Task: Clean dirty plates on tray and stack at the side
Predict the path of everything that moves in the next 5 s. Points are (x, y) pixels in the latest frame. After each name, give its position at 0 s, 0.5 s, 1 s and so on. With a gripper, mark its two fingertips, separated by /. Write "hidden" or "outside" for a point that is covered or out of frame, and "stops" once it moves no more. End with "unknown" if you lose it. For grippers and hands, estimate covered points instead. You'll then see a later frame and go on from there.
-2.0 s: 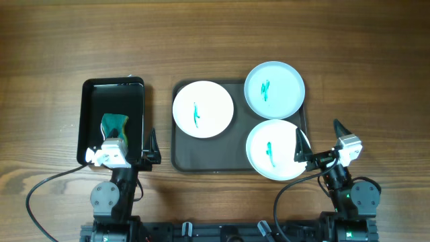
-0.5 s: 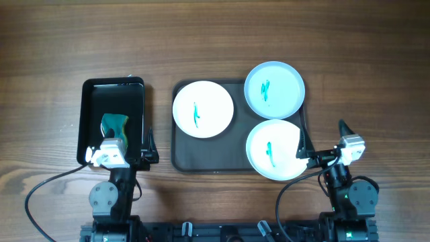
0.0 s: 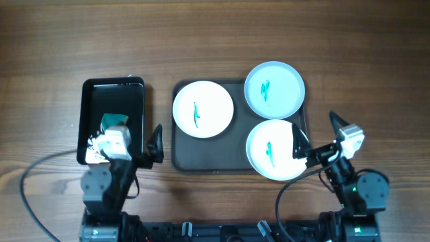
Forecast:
green and yellow sponge: (114, 134) (114, 134) (114, 134) (114, 135) (114, 138) (115, 133) (117, 121) (136, 114) (186, 114) (201, 118) (194, 115)
robot's left gripper: (124, 123)/(158, 126) (128, 90)/(162, 87) (111, 101)/(144, 87) (109, 108)/(142, 94) (104, 144)/(129, 132) (119, 133)/(119, 132) (113, 104)/(113, 104) (119, 103)/(120, 103) (194, 104)/(194, 104) (215, 107)/(215, 107) (208, 100)/(208, 100)
robot's right gripper: (295, 124)/(329, 112) (283, 91)/(311, 88) (231, 106)/(245, 107) (228, 109)/(228, 109) (228, 109)/(228, 109) (228, 109)/(228, 109) (228, 109)/(228, 109) (229, 111)/(229, 111) (231, 115)/(231, 115) stops

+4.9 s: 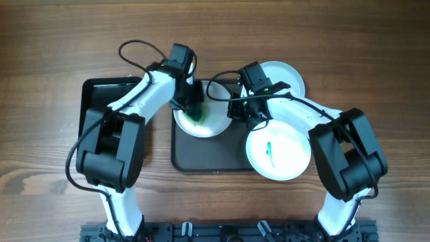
green and yellow sponge: (195, 114) (194, 120) (197, 121) (197, 118) (197, 118) (206, 117) (199, 112) (177, 105) (165, 101) (166, 101) (170, 102)
white plate: (203, 109) (202, 115) (202, 113) (203, 112) (204, 110) (206, 108) (209, 108) (214, 109) (223, 94) (222, 96) (279, 87)
robot's left gripper: (198, 104)/(198, 104) (198, 113)/(198, 113) (186, 117)/(186, 117) (199, 105)/(200, 105) (214, 123)/(214, 123) (193, 106)/(193, 106) (196, 98)/(196, 98) (167, 89)/(167, 89) (165, 88)/(165, 88) (165, 88)/(165, 88) (168, 89)/(168, 89)
robot's right gripper: (231, 114)/(231, 114) (231, 115)/(231, 115) (230, 114)/(231, 114) (232, 113)/(232, 113) (233, 114)/(233, 114) (233, 113)/(234, 113) (234, 113)/(234, 113) (246, 115)/(246, 115) (253, 98)/(254, 98) (246, 92)/(246, 92) (313, 86)/(313, 86)

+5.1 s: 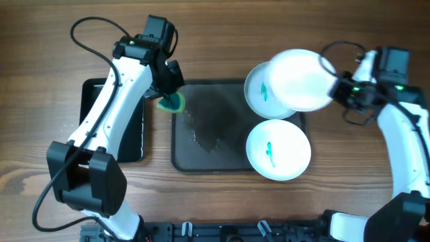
green and yellow sponge: (171, 102) (181, 103) (181, 103) (181, 103) (181, 103) (181, 103) (182, 102) (184, 104) (188, 110) (192, 118) (197, 125)
white plate: (301, 80) (348, 103) (344, 110) stops
white plate: (278, 150) (278, 150) (278, 150) (279, 150) (274, 148) (260, 143) (220, 130) (209, 126) (210, 125) stops
robot's left gripper: (170, 89)/(171, 89) (181, 89)/(181, 89) (181, 89)/(182, 89) (181, 89)/(182, 89) (181, 89)/(182, 89) (181, 89)/(182, 89) (182, 88)/(182, 88) (186, 92)/(186, 92) (186, 93)/(186, 93) (195, 109)/(195, 109) (201, 117)/(201, 117)
robot's right gripper: (331, 90)/(331, 90) (367, 129)/(367, 129) (315, 119)/(325, 125) (298, 137)/(306, 140) (306, 151)/(310, 153) (290, 147)/(290, 147) (235, 134)/(237, 135) (238, 127)/(240, 127) stops

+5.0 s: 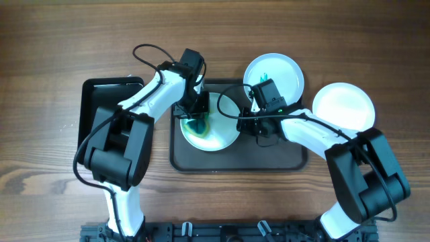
green and yellow sponge: (198, 126) (204, 127) (194, 122) (200, 122) (218, 123) (213, 127) (207, 131) (200, 138) (190, 138) (195, 127) (207, 125)
white plate: (210, 122) (204, 120) (204, 116) (204, 117) (208, 116) (207, 120) (207, 123) (204, 128) (203, 126) (209, 118) (211, 118)
robot's left gripper: (204, 118)/(204, 118) (207, 119)/(207, 119) (192, 114)/(193, 114) (199, 113)/(199, 113) (224, 117)/(224, 117) (195, 116)/(195, 116) (215, 123)/(215, 123) (205, 129)/(205, 129) (186, 129)/(186, 129) (200, 119)/(200, 119) (219, 122)/(219, 122)

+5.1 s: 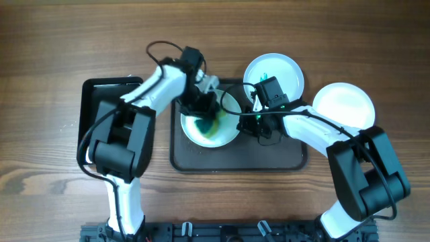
green and yellow sponge: (210, 124) (181, 87) (177, 88) (177, 90) (182, 91) (188, 93) (190, 93) (190, 93) (190, 93) (190, 93) (198, 100)
white plate: (211, 118) (217, 126) (239, 111) (246, 96) (286, 102) (334, 104) (347, 110) stops
pale blue plate: (273, 82) (273, 82) (273, 82) (273, 82) (273, 82) (273, 82) (273, 82) (265, 93) (248, 114) (243, 112) (227, 108)
robot's left gripper: (214, 118)/(214, 118) (183, 78)/(183, 78) (180, 78)/(180, 78) (180, 80)/(180, 79) (180, 80)/(181, 80) (194, 83)/(194, 83) (194, 83)/(194, 83) (194, 81)/(194, 81) (194, 81)/(194, 81) (194, 81)/(194, 81) (205, 86)/(205, 86)
robot's right gripper: (238, 127)/(238, 127) (247, 131)/(247, 131) (273, 115)/(273, 115) (268, 103)/(269, 103) (306, 108)/(306, 108) (388, 127)/(388, 128) (352, 96)/(359, 102) (291, 101)/(296, 104) (270, 130)/(277, 132) (267, 105)/(272, 105) (248, 115)/(248, 115)

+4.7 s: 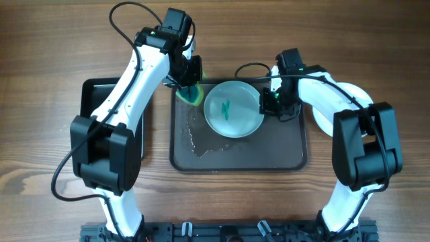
green and yellow sponge: (190, 93) (204, 105) (227, 115) (209, 112) (207, 116) (234, 117) (233, 119) (220, 115) (211, 110) (204, 108) (183, 103)
pale blue plate: (234, 109) (223, 107) (219, 107) (220, 108) (218, 108) (222, 108) (221, 109) (218, 110) (217, 109) (218, 108) (253, 110)
robot's left gripper: (194, 81)/(194, 81) (212, 97)/(212, 97) (244, 114)/(244, 114) (200, 99)/(200, 99) (213, 110)/(213, 110) (240, 110)/(240, 110) (202, 104)/(202, 104) (221, 100)/(221, 100) (237, 124)/(238, 124) (199, 99)/(199, 99) (185, 91)/(185, 91)
robot's right gripper: (260, 112)/(260, 112) (248, 115)/(248, 116) (248, 116)/(248, 116) (244, 116)/(245, 116) (245, 117)/(246, 117) (248, 118)/(248, 118) (244, 118)/(245, 118) (247, 117)/(247, 118) (246, 119)/(246, 119) (245, 117)/(245, 118) (283, 112)/(284, 112)

